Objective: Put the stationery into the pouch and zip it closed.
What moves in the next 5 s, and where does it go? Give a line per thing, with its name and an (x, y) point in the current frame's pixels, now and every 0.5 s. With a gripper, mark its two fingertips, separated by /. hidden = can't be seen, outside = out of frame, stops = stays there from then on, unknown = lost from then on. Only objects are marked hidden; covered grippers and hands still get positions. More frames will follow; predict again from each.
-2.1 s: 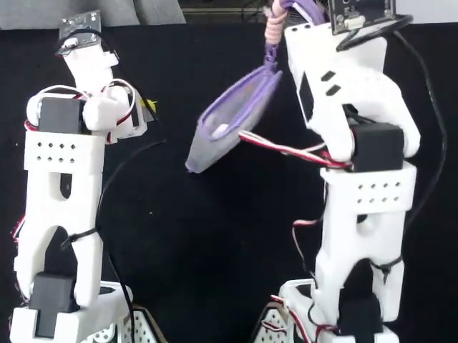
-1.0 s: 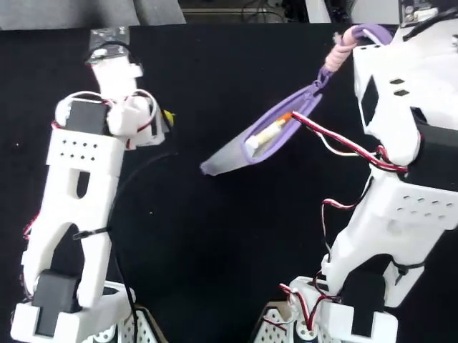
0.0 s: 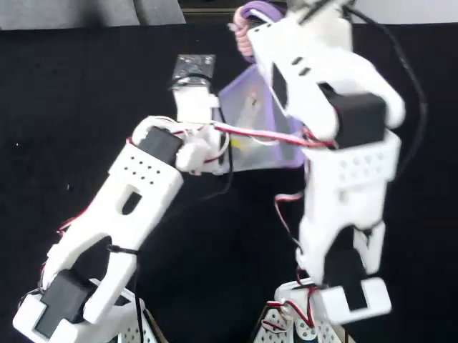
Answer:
purple-trimmed mesh zipper pouch: (261, 121) (224, 99) (212, 104) (170, 116) (139, 176) (134, 188) stops
orange-capped marker: (252, 129) (221, 100) hidden hidden (154, 156) (147, 168) stops
cream pen: (245, 127) (222, 107) hidden hidden (156, 159) (152, 174) stops
white and teal glue stick: (261, 149) (220, 139) (215, 141) hidden (169, 176) (157, 189) stops
mint green eraser: hidden hidden hidden hidden (162, 194) (155, 207) (155, 207) hidden hidden (155, 207) hidden
left gripper: (241, 144)/(209, 140) (177, 117)/(143, 116) (113, 96)/(66, 104) (106, 104)/(60, 116) (71, 118)/(37, 133) (11, 131)/(0, 154) outside outside outside outside outside
right gripper: (278, 30)/(285, 27) (247, 39)/(254, 36) (212, 80)/(220, 76) (209, 136)/(233, 123) (199, 157)/(226, 142) (182, 168)/(206, 153) (139, 199)/(157, 180) (100, 217)/(112, 199) (76, 225)/(87, 205) (66, 224)/(77, 203) (77, 211)/(87, 192)

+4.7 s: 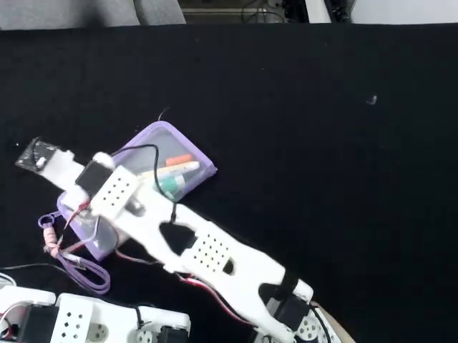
purple-trimmed mesh zipper pouch: (134, 188) (134, 188) (134, 188) (155, 181) (177, 174) (225, 162) (258, 154) stops
orange-capped marker: (147, 168) (147, 168) (147, 168) (166, 162) (186, 157) (237, 150) (273, 146) stops
cream pen: (152, 174) (152, 174) (152, 174) (172, 169) (192, 164) (240, 160) (273, 157) stops
white and teal glue stick: (157, 189) (157, 189) (157, 189) (178, 182) (199, 176) (242, 172) (271, 169) stops
mint green eraser: (155, 207) hidden (155, 207) (176, 200) (197, 193) (235, 186) (260, 182) stops
right gripper: (72, 218)/(82, 198) (80, 206)/(90, 187) (63, 230)/(67, 212) (79, 224)/(82, 209) (95, 217)/(97, 206) (140, 179)/(142, 168) (166, 151)/(172, 141) (152, 150)/(169, 145) (142, 154)/(166, 153) (142, 168)/(165, 167) (143, 157)/(165, 158)

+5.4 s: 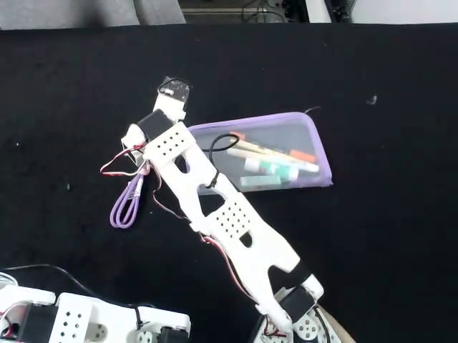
purple-trimmed mesh zipper pouch: (258, 154) (258, 154) (257, 154) (245, 148) (229, 146) (226, 164) (251, 162) (269, 164) (271, 179) (270, 189) (273, 191)
orange-capped marker: (273, 146) (273, 146) (272, 146) (261, 142) (247, 136) hidden hidden hidden hidden (259, 179) (262, 177)
cream pen: (273, 157) (273, 157) (272, 157) (264, 153) (253, 146) hidden hidden hidden hidden (272, 180) (275, 177)
white and teal glue stick: (271, 169) (271, 169) (271, 169) (262, 165) (250, 157) hidden hidden hidden hidden (290, 177) (291, 175)
mint green eraser: (260, 182) (260, 182) (260, 182) (260, 182) hidden hidden hidden hidden hidden (306, 181) (307, 181)
left gripper: outside outside outside outside outside outside (21, 188)/(0, 211) (97, 164)/(61, 173) (180, 216)/(149, 193) (220, 233)/(196, 201) (239, 237)/(221, 203)
right gripper: (145, 161)/(163, 164) (147, 161)/(161, 166) (149, 160)/(156, 163) (150, 144)/(155, 145) (164, 132)/(169, 131) (193, 154)/(199, 152) (244, 153)/(250, 150) (269, 166)/(274, 163) (279, 200)/(285, 196) (279, 222)/(285, 218) (277, 230)/(282, 226)

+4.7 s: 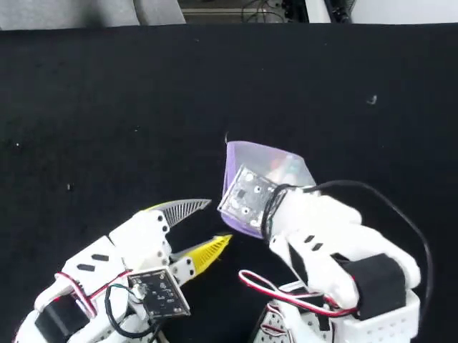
purple-trimmed mesh zipper pouch: (270, 191) (273, 191) (274, 191) (276, 189) (283, 185) (285, 184) (285, 182) (283, 178) (284, 177) (305, 190) (335, 207)
orange-capped marker: (259, 179) (263, 177) (263, 176) (264, 174) (268, 168) (270, 166) (270, 166) (270, 164) (269, 164) (283, 177) (306, 195)
cream pen: (272, 180) (276, 177) (276, 176) (278, 174) (283, 168) (285, 166) (285, 166) (283, 164) (282, 164) (294, 174) (314, 188)
white and teal glue stick: (290, 177) (292, 175) (292, 174) (294, 171) (301, 161) (303, 159) (303, 159) (302, 158) (301, 157) (307, 161) (317, 166)
mint green eraser: (306, 181) (307, 181) (307, 180) (308, 179) (311, 174) (313, 171) (313, 171) (313, 169) (311, 169) (321, 172) (338, 175)
left gripper: (232, 235)/(211, 201) (242, 242)/(225, 208) (243, 253)/(231, 221) (247, 236)/(236, 217) (252, 226)/(245, 211) (254, 222)/(250, 214) (253, 221)/(250, 212) (250, 213)/(248, 203) (249, 214)/(247, 204) (243, 211)/(242, 203) (237, 204)/(236, 199)
right gripper: (278, 229)/(283, 225) (276, 230)/(282, 227) (276, 230)/(282, 227) (276, 230)/(282, 227) (277, 229)/(283, 226) (277, 228)/(283, 224) (286, 224)/(291, 222) (313, 220)/(319, 219) (343, 219)/(349, 219) (378, 218)/(383, 219) (398, 214)/(403, 216)

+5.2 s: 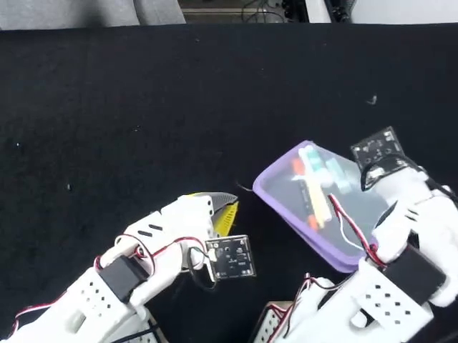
purple-trimmed mesh zipper pouch: (333, 206) (294, 182) (255, 171) (249, 173) stops
orange-capped marker: (306, 194) (270, 171) (232, 158) stops
cream pen: (314, 186) (278, 166) (242, 152) stops
white and teal glue stick: (317, 166) (281, 144) (248, 131) stops
mint green eraser: (338, 176) (301, 152) (265, 144) (263, 150) stops
left gripper: (238, 202)/(238, 197) (236, 187)/(235, 183) (220, 174)/(219, 171) (192, 157)/(190, 155) (147, 149)/(143, 147) (126, 181)/(122, 180) (117, 201)/(113, 201) (127, 220)/(123, 219) (130, 224)/(126, 223) stops
right gripper: (392, 212)/(398, 213) (353, 197)/(359, 197) (299, 186)/(327, 169) (286, 163)/(326, 138) (292, 147)/(314, 139) (292, 163)/(303, 160) (291, 172)/(297, 171) (282, 198)/(287, 197) (279, 213)/(285, 212) (279, 225)/(285, 224) (279, 225)/(285, 224)

